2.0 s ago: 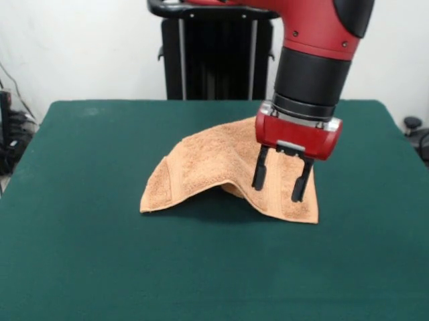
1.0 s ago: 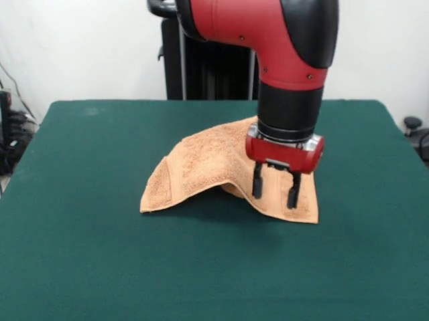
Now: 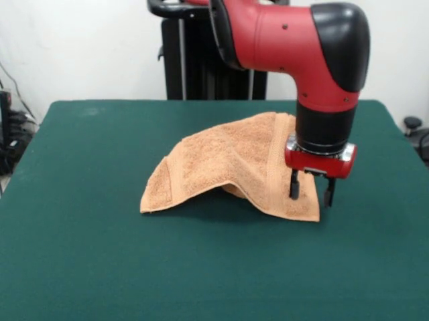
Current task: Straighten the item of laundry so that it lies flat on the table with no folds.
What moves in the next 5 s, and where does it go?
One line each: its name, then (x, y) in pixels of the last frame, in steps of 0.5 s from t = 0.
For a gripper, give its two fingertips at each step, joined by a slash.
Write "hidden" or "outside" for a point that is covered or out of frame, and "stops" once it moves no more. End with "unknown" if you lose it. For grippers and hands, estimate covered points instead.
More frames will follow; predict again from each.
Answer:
orange towel: (237, 169) (237, 169) (236, 169) (238, 166) (242, 163) (262, 166) (258, 180) (223, 194) (178, 184) (97, 170) (53, 165)
gripper: (324, 205)/(300, 199) (323, 207)/(298, 200) (301, 204)/(301, 204) (313, 191)/(313, 191) (319, 153)/(319, 153) (325, 128)/(325, 128) (298, 147)/(298, 147) (256, 150)/(256, 150) (165, 102)/(165, 102) (9, 38)/(9, 38) outside

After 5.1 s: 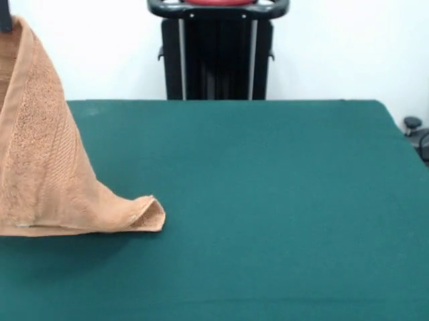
orange towel: (44, 164) (62, 172) (87, 164) (104, 156) (134, 117) (134, 67) (140, 36) (175, 42) (153, 64) (136, 98) (174, 132)
gripper: outside (87, 71)/(87, 71) (168, 86)/(168, 86) (191, 84)/(190, 84) (177, 4)/(177, 4) outside outside outside outside outside outside

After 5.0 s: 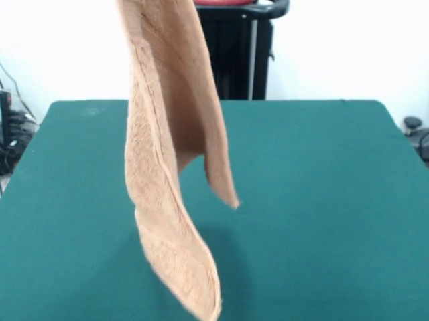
orange towel: (174, 132) (178, 148) (261, 204) (364, 227) (402, 238) (409, 209) (353, 123) (237, 55) (101, 42) (96, 40) (122, 81)
gripper: outside (174, 14)/(174, 14) (305, 60)/(304, 60) outside outside outside outside outside outside outside outside

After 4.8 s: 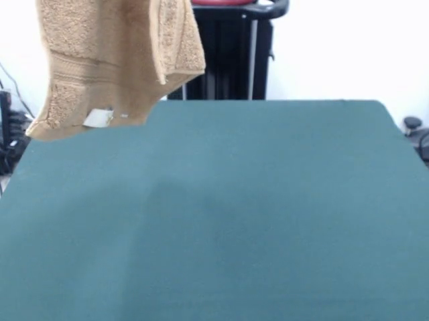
orange towel: (109, 39) (142, 145) (163, 218) (165, 229) stops
gripper: outside outside outside outside outside outside (173, 76)/(142, 65) (178, 97)/(148, 85) (177, 134)/(148, 120) (184, 187)/(155, 172) (201, 219)/(174, 204)

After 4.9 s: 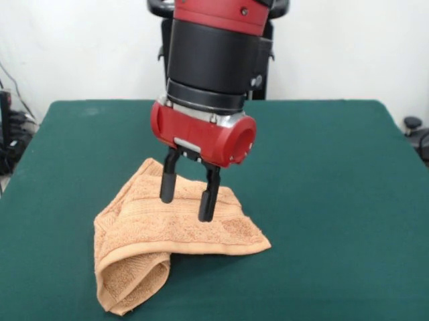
gripper: (198, 219)/(171, 204) (215, 207)/(190, 193) (243, 195)/(218, 183) (252, 226)/(227, 212) (252, 245)/(231, 231) (227, 241)/(215, 232) (209, 230)/(209, 230) (234, 187)/(234, 187) (245, 179)/(233, 172) (254, 197)/(232, 183) (252, 218)/(231, 203)

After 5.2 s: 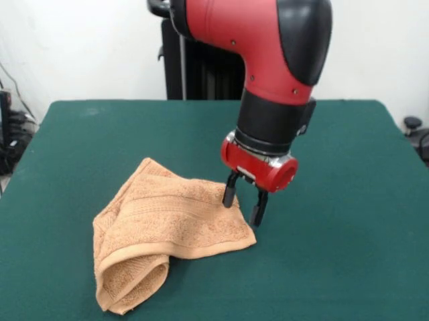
orange towel: (162, 229) (159, 230) (156, 231) (151, 233) (150, 233) (166, 226) (215, 233) (252, 235) (293, 238) (340, 213) (364, 193)
gripper: (249, 223)/(230, 209) (238, 231)/(221, 216) (235, 234)/(218, 220) (218, 232)/(218, 232) (220, 233)/(220, 233) (257, 194)/(257, 194) (316, 152)/(316, 152) (355, 148)/(355, 148) (387, 141)/(387, 141) outside outside

